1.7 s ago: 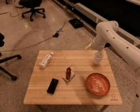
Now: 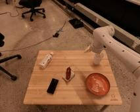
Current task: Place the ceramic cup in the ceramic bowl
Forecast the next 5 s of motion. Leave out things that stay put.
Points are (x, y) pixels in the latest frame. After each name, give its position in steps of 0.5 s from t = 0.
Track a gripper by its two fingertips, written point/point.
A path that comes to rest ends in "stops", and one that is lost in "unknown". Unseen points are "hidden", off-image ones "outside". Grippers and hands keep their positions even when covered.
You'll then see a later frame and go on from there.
translucent white cup: (98, 58) (98, 58) (98, 58) (98, 58) (98, 58) (98, 58) (99, 58) (99, 58) (98, 58) (99, 58) (101, 59)
robot's right gripper: (97, 58)/(83, 53) (96, 59)/(83, 54) (96, 59)/(83, 54) (95, 56)/(82, 51) (95, 54)/(82, 51) (97, 55)/(85, 52) (99, 58)/(87, 55) (94, 57)/(91, 56) (94, 56)/(91, 56) (95, 54)/(92, 53) (96, 57)/(94, 56)

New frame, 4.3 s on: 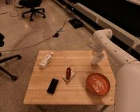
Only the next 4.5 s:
translucent white cup: (98, 58) (101, 58) (102, 62) (104, 69) (103, 73) (102, 75) (101, 77) (101, 78) (101, 78) (100, 78)
robot's right gripper: (95, 55)/(92, 54) (96, 55)/(94, 55) (98, 61)/(95, 60) (98, 66)/(96, 65) (98, 71)/(95, 70) (97, 73)/(94, 72) (96, 74)/(93, 73) (97, 75)/(90, 73) stops

